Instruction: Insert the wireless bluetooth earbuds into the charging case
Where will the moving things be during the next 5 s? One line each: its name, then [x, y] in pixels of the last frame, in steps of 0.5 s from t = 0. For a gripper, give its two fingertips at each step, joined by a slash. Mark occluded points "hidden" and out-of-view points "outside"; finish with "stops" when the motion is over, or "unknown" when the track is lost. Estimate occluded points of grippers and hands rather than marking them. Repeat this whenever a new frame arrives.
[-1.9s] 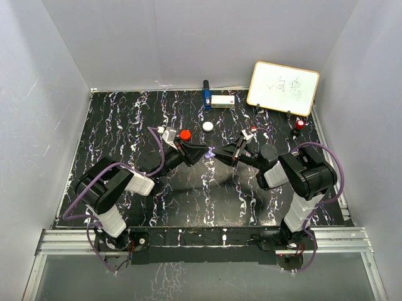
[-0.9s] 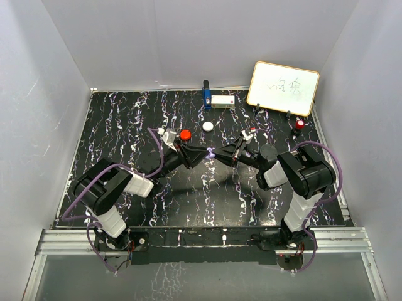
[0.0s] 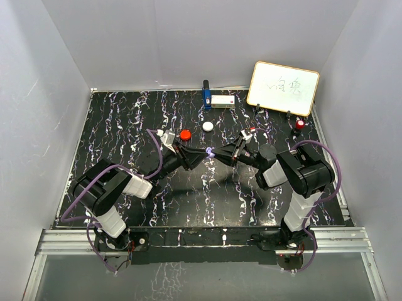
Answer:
purple charging case: [210, 152] [209, 152] [215, 142] [220, 145] stops
purple earbud: [209, 150] [209, 149] [216, 139] hidden hidden hidden hidden hidden hidden hidden hidden
robot's left gripper: [206, 152]/[208, 154] [195, 149]/[199, 152] [180, 140]/[189, 140] [179, 161]/[191, 161] [181, 160]/[193, 160] [187, 159]/[198, 159] [194, 161]/[205, 162] [192, 162]/[204, 164] [194, 153]/[205, 160] [194, 157]/[203, 165] [194, 157]/[201, 163]
robot's right gripper: [212, 152]/[211, 153] [212, 151]/[212, 152] [216, 142]/[217, 143] [221, 144]/[222, 145] stops

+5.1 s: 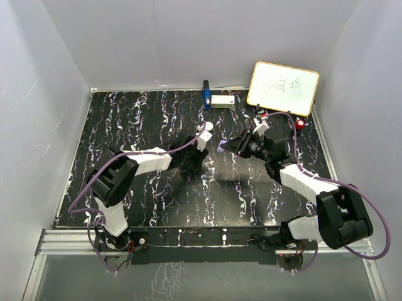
purple charging case: [222, 146] [222, 146] [222, 146] [222, 146] [220, 147] [217, 150] [214, 149] stops
robot's left gripper: [194, 157]/[201, 163] [195, 158]/[200, 162] [196, 159]/[198, 160] [195, 156]/[197, 157] [198, 132]/[199, 132] [204, 130]/[204, 130] [202, 136]/[202, 135] [206, 137]/[206, 137] [208, 139]/[208, 138] stops
robot's right gripper: [223, 145]/[224, 146] [222, 145]/[224, 146] [222, 145]/[224, 146] [223, 145]/[224, 146] [221, 146]/[223, 147] [219, 151]/[220, 151] [216, 148]/[216, 149] stops

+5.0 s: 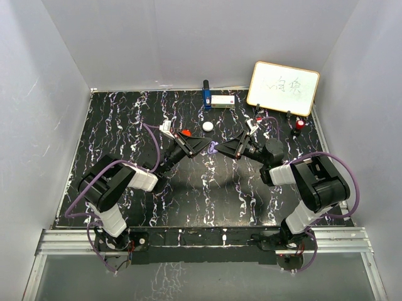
robot's left gripper: [211, 140]/[211, 140] [211, 141]/[211, 140] [211, 141]/[211, 141] [210, 143]/[211, 142] [210, 143]/[211, 143] [210, 144]/[211, 143] [203, 146]/[204, 144] [202, 141]/[203, 140] [205, 146]/[206, 143] [206, 148]/[208, 146] [208, 151]/[210, 148]

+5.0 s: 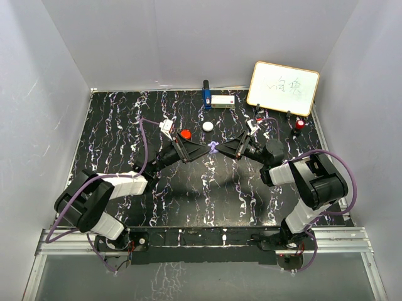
robot's left gripper: [208, 150]/[210, 148] [209, 150]/[211, 148] [210, 148]/[212, 146] [210, 148]/[213, 146] [210, 146]/[213, 145] [209, 145]/[212, 143] [209, 143]/[212, 141] [210, 142]/[213, 140] [199, 144]/[206, 143] [192, 155]/[202, 154] [196, 155]/[212, 163]

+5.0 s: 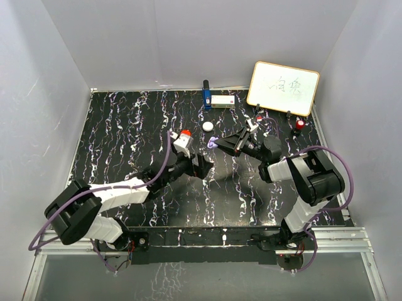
purple charging case: [212, 142] [213, 143] [214, 145] [215, 145] [216, 146] [217, 150] [216, 154] stops
robot's left gripper: [196, 155]/[212, 162] [195, 144]/[213, 154] [196, 141]/[214, 151] [192, 137]/[212, 147] [169, 140]/[189, 141] [164, 154]/[184, 153] [161, 157]/[181, 155] [155, 157]/[176, 153] [148, 159]/[169, 157] [121, 161]/[142, 153] [93, 149]/[117, 137]
robot's right gripper: [215, 142]/[215, 143] [216, 142]/[216, 143] [216, 144]/[216, 145] [217, 146]/[217, 147] [218, 148]/[219, 149] [219, 147]/[220, 149] [211, 147]/[221, 154] [237, 138]/[250, 147] [252, 138]/[266, 149] [249, 140]/[263, 151] [245, 134]/[259, 144]

